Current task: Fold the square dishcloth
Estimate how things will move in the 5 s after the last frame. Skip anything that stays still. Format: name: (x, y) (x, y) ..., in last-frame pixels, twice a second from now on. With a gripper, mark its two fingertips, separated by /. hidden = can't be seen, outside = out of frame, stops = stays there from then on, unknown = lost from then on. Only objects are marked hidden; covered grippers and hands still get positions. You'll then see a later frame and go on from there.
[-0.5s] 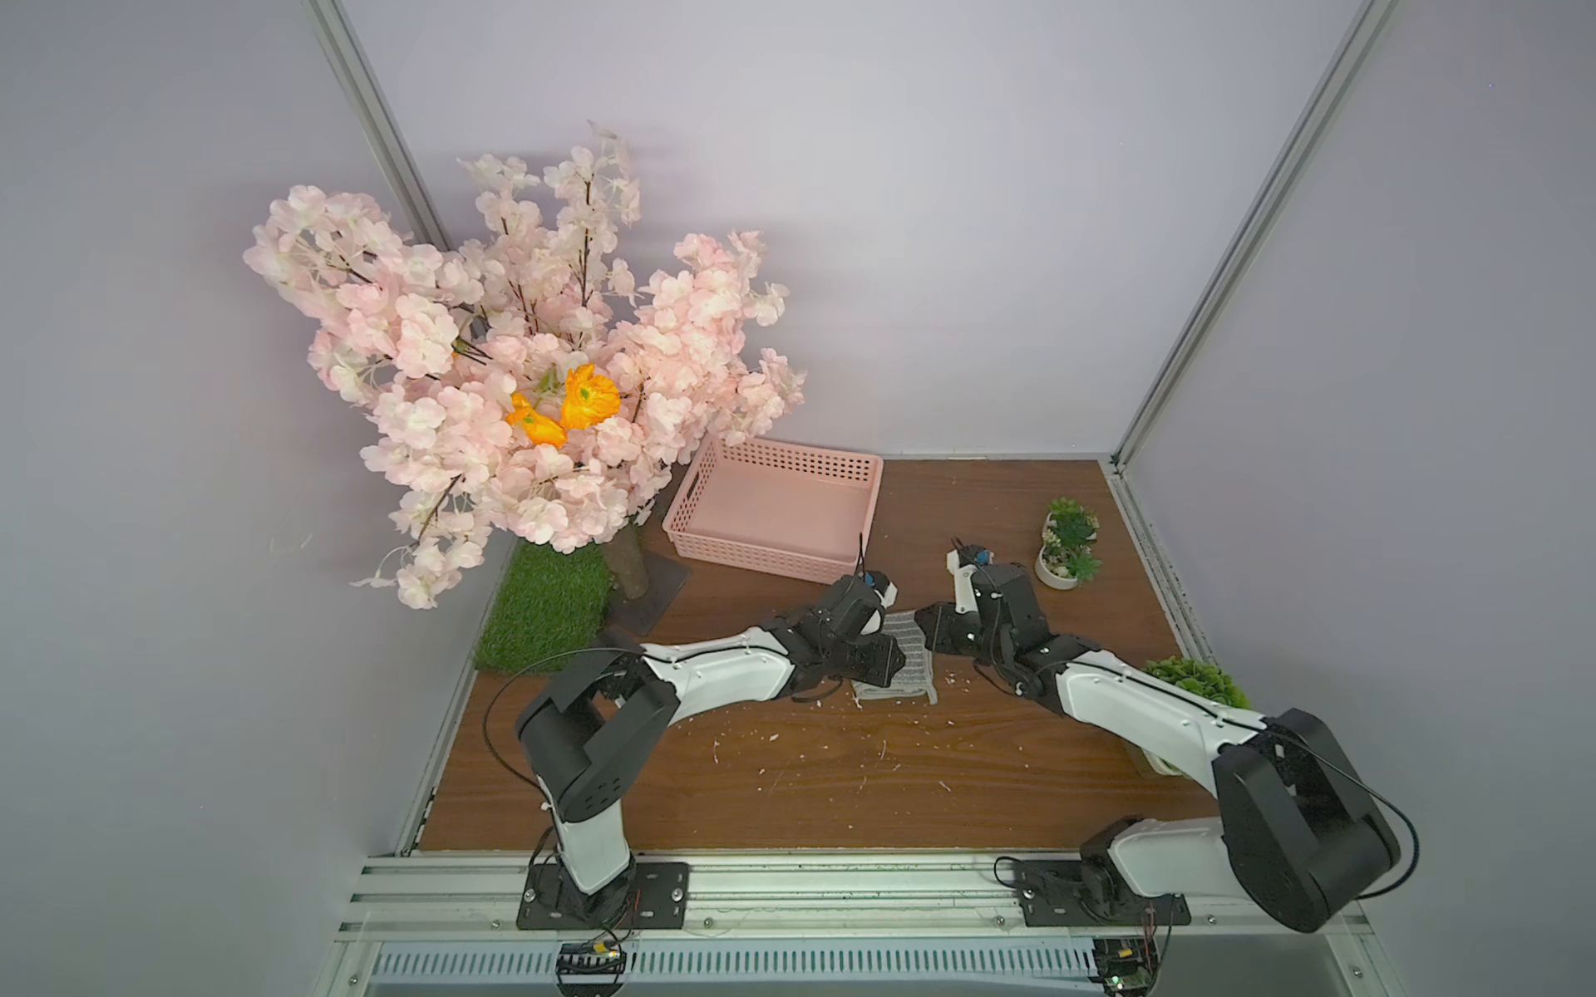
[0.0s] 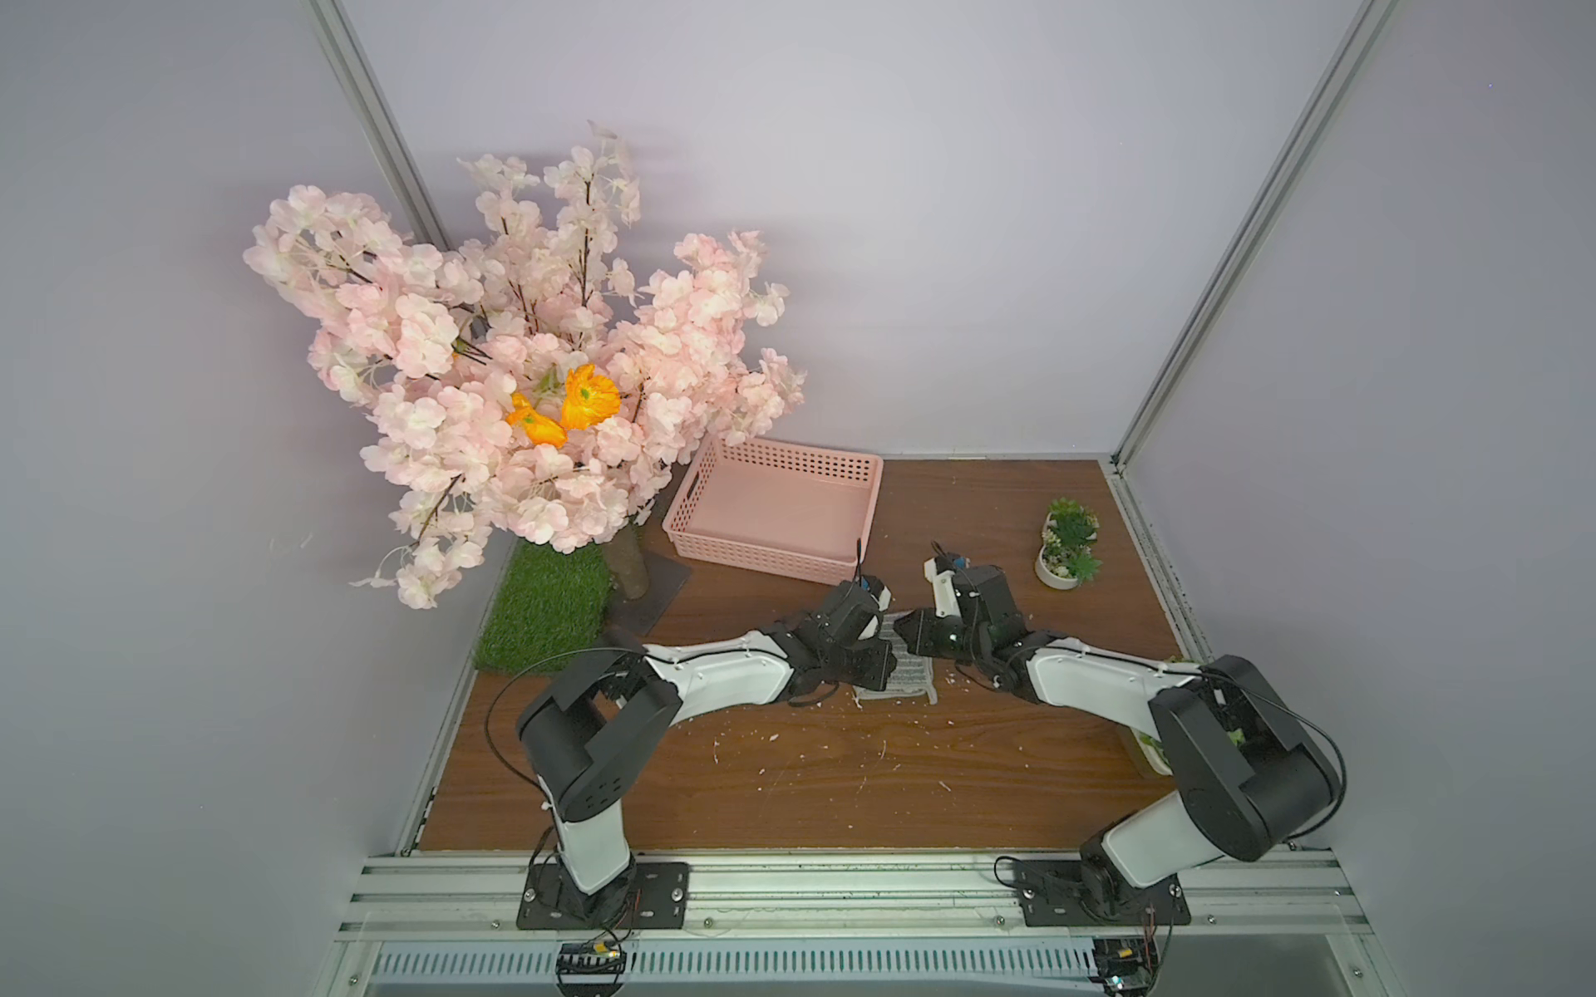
robot's left gripper: (888, 661)/(895, 663) (880, 673)/(887, 675) (879, 674)/(890, 678) (883, 638)/(893, 641) (872, 626)/(881, 628) (867, 622)/(879, 624) (870, 654)/(879, 656) (870, 679)/(878, 682) (869, 667)/(888, 674) (779, 603)/(835, 608) (655, 618)/(711, 598)
robot's right gripper: (895, 626)/(899, 627) (901, 610)/(904, 611) (903, 615)/(906, 615) (909, 608)/(912, 609) (916, 672)/(918, 673) (913, 670)/(916, 671) (907, 619)/(911, 620) (909, 623)/(911, 623) (912, 603)/(919, 605) (943, 557)/(995, 564) (1003, 569)/(1065, 581)

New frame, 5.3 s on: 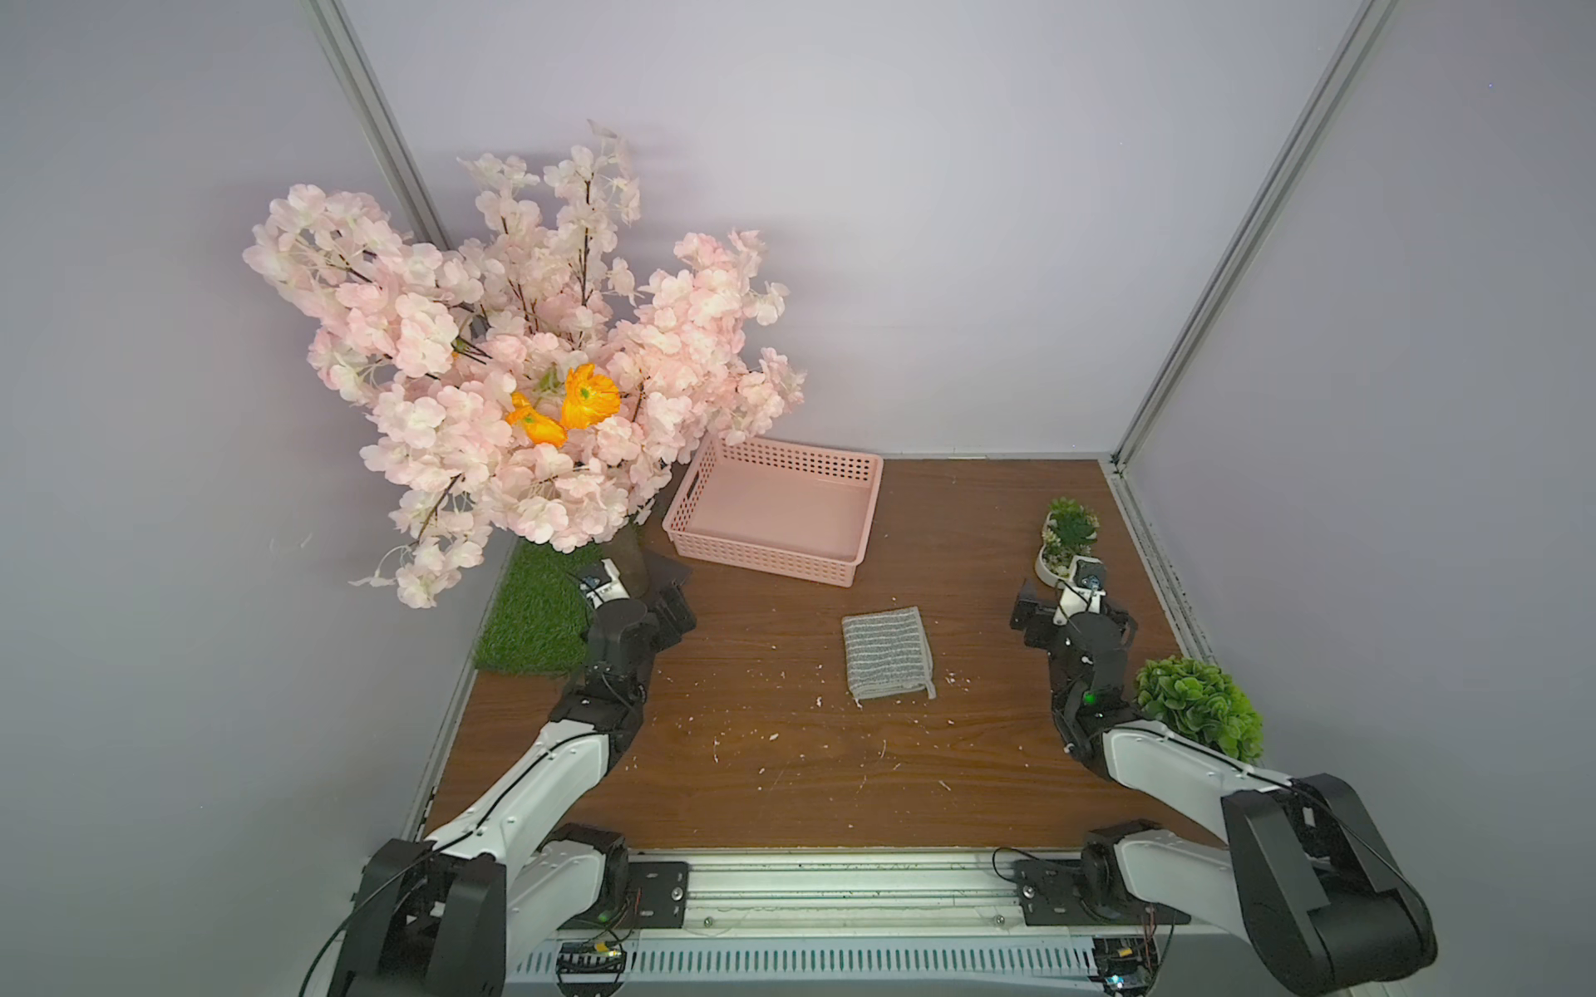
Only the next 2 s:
robot's left gripper: (618, 609)/(673, 584) (580, 604)/(641, 584) (593, 598)/(654, 589) (607, 593)/(667, 589) (608, 591)/(669, 588)

